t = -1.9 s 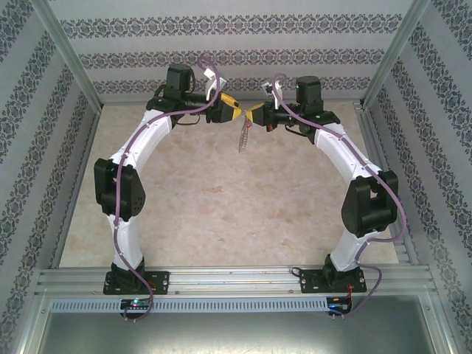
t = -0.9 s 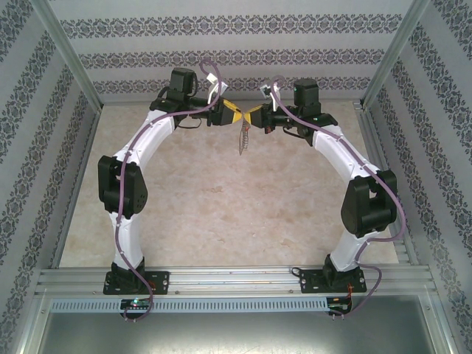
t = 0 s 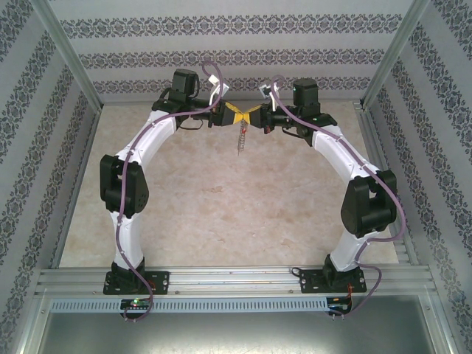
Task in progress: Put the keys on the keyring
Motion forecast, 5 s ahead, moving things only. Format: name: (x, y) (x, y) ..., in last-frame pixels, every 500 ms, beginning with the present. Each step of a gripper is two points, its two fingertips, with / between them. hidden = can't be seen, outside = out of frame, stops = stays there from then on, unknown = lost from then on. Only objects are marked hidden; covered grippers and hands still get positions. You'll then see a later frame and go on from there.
metal keyring plate with rings: (242, 138) (244, 137) (247, 136) (247, 138) (247, 139) (248, 138) (247, 133) (241, 135) (253, 136) (253, 135) (249, 134)
key with red tag: (244, 131) (246, 128) (249, 128) (250, 128) (250, 129) (251, 127) (250, 126) (247, 129) (255, 126) stops
robot's left gripper: (242, 116)/(242, 117) (243, 117)/(243, 117) (245, 118)/(245, 118) (247, 113)/(247, 114) (249, 118)/(249, 118) (248, 116)/(248, 116) (248, 115)/(248, 115) (249, 116)/(250, 116) (251, 115)/(251, 115) stops
robot's right gripper: (244, 116)/(244, 116) (244, 118)/(248, 114) (260, 124)/(267, 118) (255, 127)/(262, 122) (252, 123)/(259, 118) (254, 123)/(257, 121) (252, 124)/(252, 124) (248, 127)/(248, 127) (252, 130)/(258, 126) (272, 118)/(278, 115) (262, 110)/(266, 108)

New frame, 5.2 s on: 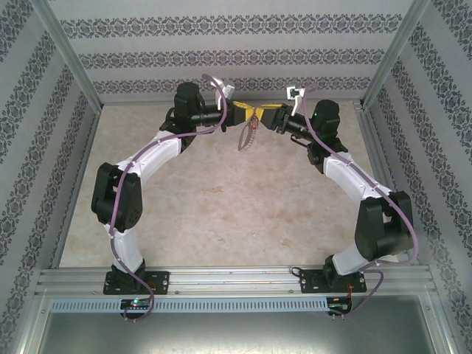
metal keyring plate with rings: (248, 133) (256, 133) (255, 134) (252, 134) (256, 135) (248, 137) (248, 141) (247, 145) (252, 145) stops
key with red tag: (254, 125) (256, 125) (255, 125) (255, 126) (258, 126) (254, 128) (254, 132) (254, 136) stops
robot's left gripper: (253, 111)/(253, 111) (253, 110)/(253, 110) (253, 110)/(253, 110) (252, 109)/(253, 113) (243, 103)/(248, 114) (243, 107)/(247, 120) (245, 114)/(248, 125) (252, 118)/(254, 129) (254, 119)/(255, 127) (256, 123)/(256, 128) (256, 128)/(256, 130)
robot's right gripper: (257, 110)/(262, 108) (255, 111)/(258, 110) (256, 110)/(257, 109) (257, 111)/(257, 111) (263, 111)/(263, 111) (258, 117)/(258, 117) (257, 123)/(257, 123) (256, 125)/(256, 125) (256, 125)/(256, 125) (258, 123)/(258, 123) (256, 128)/(256, 127)

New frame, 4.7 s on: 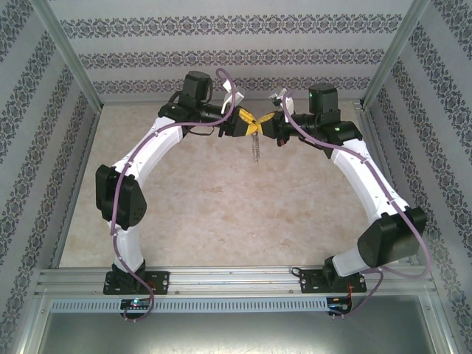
metal keyring plate with rings: (256, 145) (255, 147) (255, 150) (258, 149) (259, 142) (257, 134) stops
key with red tag: (256, 138) (255, 139) (257, 141) (260, 139) (261, 132) (262, 123) stops
robot's left gripper: (256, 124)/(256, 129) (255, 130)/(255, 130) (255, 130)/(255, 130) (258, 135)/(258, 135) (259, 122)/(259, 122) (259, 112)/(259, 113) stops
robot's right gripper: (257, 125)/(257, 125) (257, 128)/(257, 128) (257, 129)/(257, 128) (268, 122)/(276, 115) (270, 128)/(280, 125) (259, 132)/(268, 128) (267, 133)/(278, 128) (257, 128)/(269, 122) (259, 124)/(270, 119) (270, 121)/(281, 116) (264, 124)/(276, 118)

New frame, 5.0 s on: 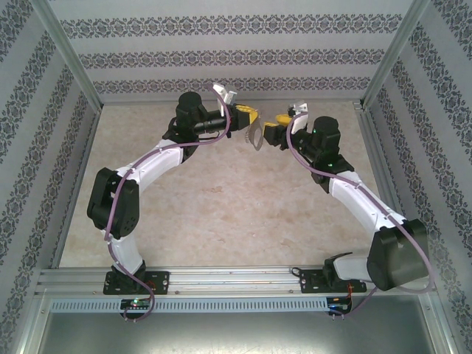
key with red tag: (259, 123) (259, 123) (259, 124) (259, 123) (261, 121) (263, 118) stops
robot's right gripper: (264, 124)/(276, 118) (260, 122)/(270, 116) (263, 124)/(273, 118) (257, 126)/(267, 120) (257, 122)/(263, 119) (261, 120)/(263, 119) (263, 119)/(263, 119) (264, 120)/(264, 120) (262, 120)/(263, 120) (263, 120)/(264, 120) (267, 119)/(267, 118)

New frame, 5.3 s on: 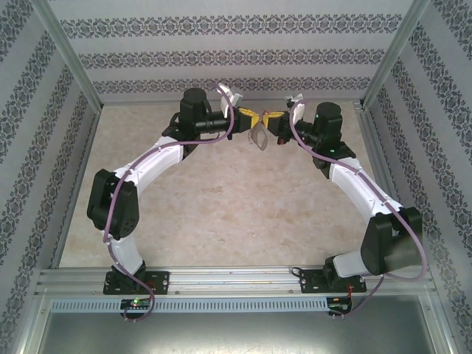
metal keyring plate with rings: (257, 136) (258, 138) (260, 139) (256, 136) (258, 137) (261, 138) (261, 137) (266, 137) (268, 139) (269, 138) (261, 130)
key with red tag: (265, 114) (265, 114) (268, 114) (266, 114) (265, 114) (266, 114) (269, 114) (271, 118) (270, 123) stops
robot's left gripper: (258, 118)/(258, 118) (258, 117)/(258, 117) (259, 117)/(259, 117) (259, 117)/(259, 117) (259, 117)/(259, 117) (259, 117)/(259, 117) (256, 118)/(259, 123) (234, 115)/(244, 122) (225, 116)/(237, 122) (221, 114)/(239, 123) (219, 114)/(239, 122)
robot's right gripper: (265, 118)/(265, 117) (263, 117)/(264, 116) (268, 117)/(269, 117) (265, 118)/(265, 118) (265, 117)/(265, 117) (265, 117)/(266, 117) (268, 118)/(268, 117) (271, 120)/(271, 120) (270, 126)/(271, 126) (269, 124)/(270, 124) (266, 111)/(266, 111)

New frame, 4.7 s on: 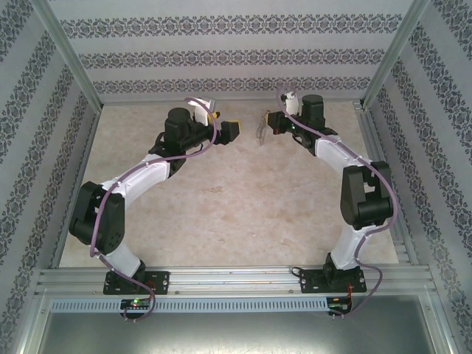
metal keyring plate with rings: (262, 129) (260, 132) (258, 134) (261, 136) (260, 144) (257, 157) (255, 167) stops
key with red tag: (268, 116) (268, 124) (268, 132) (269, 143) (264, 160) (253, 174) (246, 181) (247, 185) stops
robot's left gripper: (220, 114)/(239, 122) (219, 114)/(239, 122) (221, 115)/(239, 122) (222, 115)/(240, 123) (223, 115)/(241, 122) (224, 114)/(242, 121) (225, 114)/(242, 121) (219, 119)/(238, 126) (187, 129)/(212, 136) (157, 141)/(185, 145) (138, 154)/(166, 156)
robot's right gripper: (268, 116)/(268, 116) (266, 112)/(266, 112) (269, 131)/(269, 131) (269, 140)/(269, 140) (265, 157)/(265, 157) (252, 176)/(259, 176) (253, 170)/(262, 171) (266, 160)/(278, 162) (305, 135)/(328, 143) (319, 138)/(345, 146) (320, 146)/(347, 152)

